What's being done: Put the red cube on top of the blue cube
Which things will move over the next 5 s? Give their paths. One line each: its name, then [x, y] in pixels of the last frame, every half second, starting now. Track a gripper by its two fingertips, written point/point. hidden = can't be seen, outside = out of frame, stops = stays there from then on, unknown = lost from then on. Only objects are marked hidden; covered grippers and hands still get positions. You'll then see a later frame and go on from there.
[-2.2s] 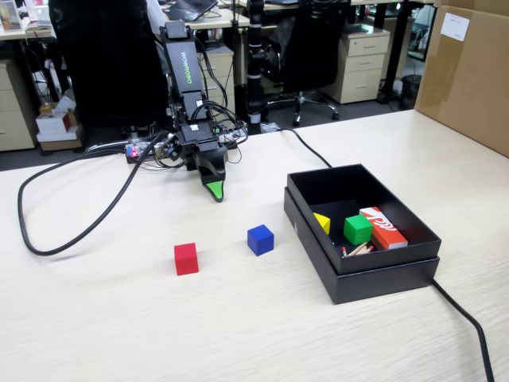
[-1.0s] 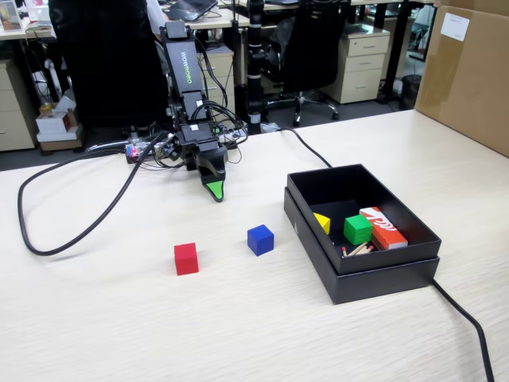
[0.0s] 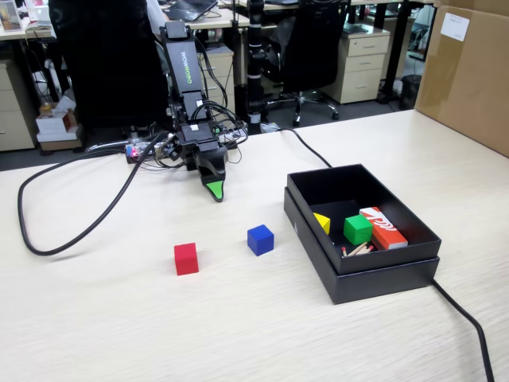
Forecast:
black robot gripper: [220, 200]/[219, 201] [221, 200]/[220, 201] [207, 192]/[207, 192] [191, 201]/[192, 199] [176, 234]/[178, 231] [170, 255]/[172, 249] [177, 254]/[179, 246] [182, 258]/[184, 247] [183, 265]/[184, 251] stops

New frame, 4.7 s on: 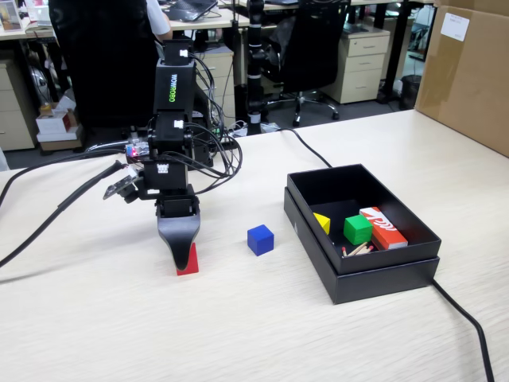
red cube: [186, 259] [186, 251] [188, 219] [245, 180] [253, 195] [260, 208] [258, 210] [257, 213] [257, 217] stops
black robot gripper: [181, 269]/[183, 253] [181, 267]/[183, 254] [182, 235]/[184, 223] [243, 193]/[238, 187] [253, 210]/[246, 202] [260, 224]/[252, 214] [258, 226]/[250, 216] [256, 228]/[249, 218] [256, 233]/[249, 222] stops

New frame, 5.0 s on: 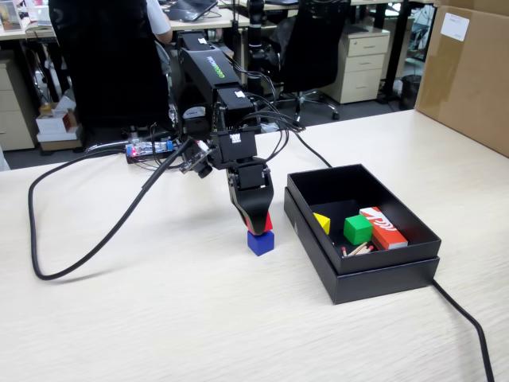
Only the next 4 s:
black robot gripper: [259, 235]/[251, 224] [266, 234]/[252, 225] [267, 228]/[251, 222] [257, 208]/[242, 209] [232, 194]/[224, 205] [220, 193]/[217, 203] [224, 203]/[223, 205] stops

